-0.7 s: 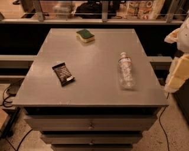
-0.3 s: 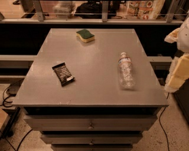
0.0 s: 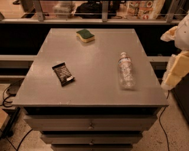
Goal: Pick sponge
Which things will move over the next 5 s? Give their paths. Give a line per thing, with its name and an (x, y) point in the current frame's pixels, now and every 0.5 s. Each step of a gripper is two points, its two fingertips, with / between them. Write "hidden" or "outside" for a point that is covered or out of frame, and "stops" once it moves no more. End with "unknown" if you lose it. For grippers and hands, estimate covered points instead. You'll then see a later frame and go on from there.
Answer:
robot gripper: (165, 87)/(162, 38) (151, 81)/(148, 34) (130, 76)/(133, 28) (129, 74)/(134, 28) (119, 66)/(128, 24) (106, 56)/(120, 20) (98, 49)/(115, 19) (94, 46)/(113, 21) (90, 44)/(110, 22) (86, 42)/(106, 23) (83, 42)/(102, 24)

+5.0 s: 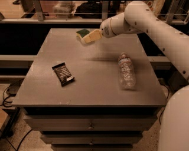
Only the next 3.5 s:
green and yellow sponge: (85, 36) (85, 36) (85, 36) (85, 36) (85, 35) (84, 34) (81, 24) (80, 15)
robot gripper: (83, 42)/(102, 24) (81, 42)/(100, 26) (79, 41)/(97, 28) (78, 41)/(94, 30) (78, 40)/(89, 31) (78, 38)/(86, 31) (77, 29)/(85, 21) (76, 21)/(84, 12)

